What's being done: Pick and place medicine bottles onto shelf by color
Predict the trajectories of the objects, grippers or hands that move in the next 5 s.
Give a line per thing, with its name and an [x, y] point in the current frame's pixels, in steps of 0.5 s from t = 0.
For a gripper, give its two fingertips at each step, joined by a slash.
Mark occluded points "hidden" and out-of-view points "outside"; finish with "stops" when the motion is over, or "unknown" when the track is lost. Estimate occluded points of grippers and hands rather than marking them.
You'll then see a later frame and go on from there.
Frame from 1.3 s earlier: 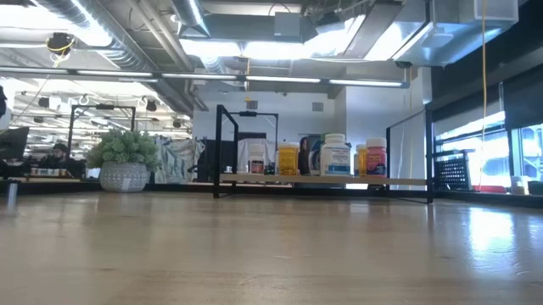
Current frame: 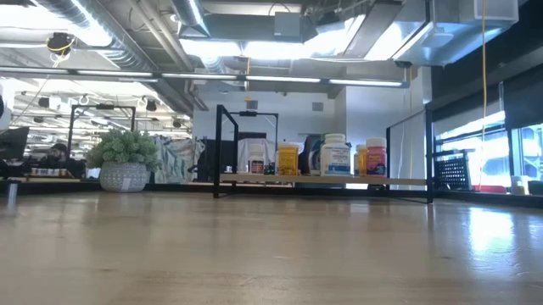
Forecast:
robot's left gripper: outside outside outside outside [123, 35]/[123, 35] [130, 60]/[130, 60] [134, 84]/[134, 84] stops
robot's right gripper: outside outside outside outside outside [448, 20]/[448, 20] [446, 42]/[446, 42] [434, 73]/[433, 74] stops

